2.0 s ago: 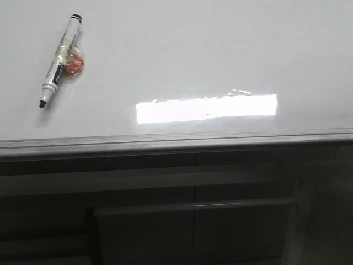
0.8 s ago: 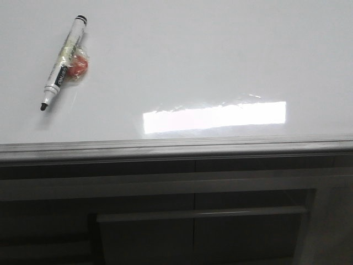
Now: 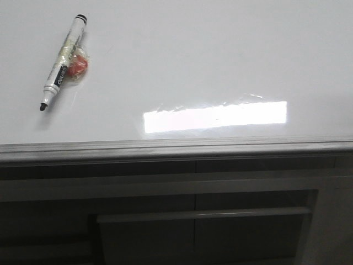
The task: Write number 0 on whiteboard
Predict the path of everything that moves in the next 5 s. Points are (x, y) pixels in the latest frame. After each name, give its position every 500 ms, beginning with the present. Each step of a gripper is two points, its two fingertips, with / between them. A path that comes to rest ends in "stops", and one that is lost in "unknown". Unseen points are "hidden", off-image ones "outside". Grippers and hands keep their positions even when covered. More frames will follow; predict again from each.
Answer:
white marker with taped red magnet: (66, 62) (67, 62) (67, 60) (66, 58) (80, 33) (97, 1) hidden hidden hidden hidden (60, 1)
left gripper: outside outside outside (89, 88)/(55, 88) (93, 64)/(67, 61) (97, 34)/(83, 26) outside (28, 0)/(19, 0) (28, 0)/(20, 0) (30, 0)/(21, 0) (39, 0)/(28, 0)

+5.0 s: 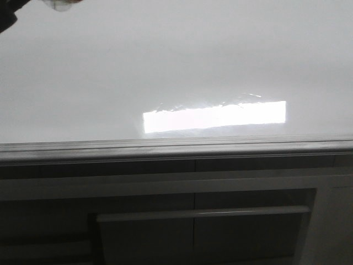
white marker with taped red magnet: (60, 1) (66, 0) (66, 0) hidden hidden hidden (226, 2) (214, 2) (206, 14) (202, 24) (201, 36)
right gripper: outside outside outside outside outside outside outside outside (189, 13)/(200, 18) (184, 25)/(195, 29) (183, 36)/(194, 41)

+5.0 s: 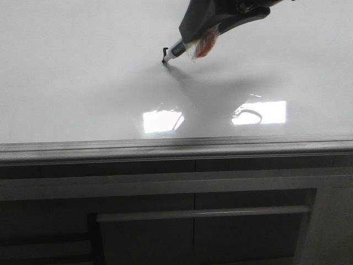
white marker with taped red magnet: (201, 36) (207, 59) (229, 42) (251, 25) (242, 12) (199, 12) (193, 13) (201, 0) hidden hidden hidden
right gripper: (183, 36)/(194, 41) (189, 61)/(200, 65) (212, 45)/(222, 48) (235, 29)/(245, 32) (226, 15)/(237, 18) (184, 14)/(194, 18) (175, 19)/(185, 23) outside outside outside outside

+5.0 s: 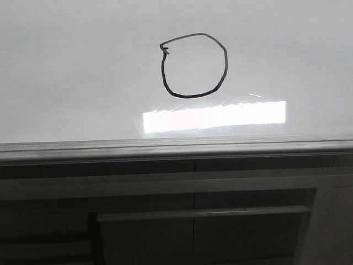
white marker with taped red magnet: hidden hidden hidden hidden hidden hidden hidden hidden (94, 40) (91, 32) (90, 34)
left gripper: outside outside outside outside outside outside outside outside (102, 63)/(83, 66) (106, 46)/(80, 56) (90, 39)/(47, 55)

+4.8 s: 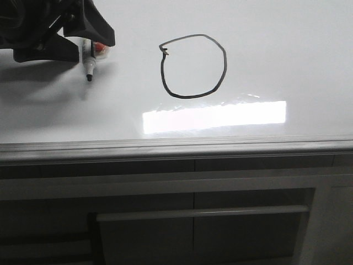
left gripper: (113, 38)/(77, 54) (55, 41)/(2, 57) outside outside outside outside outside outside outside outside outside

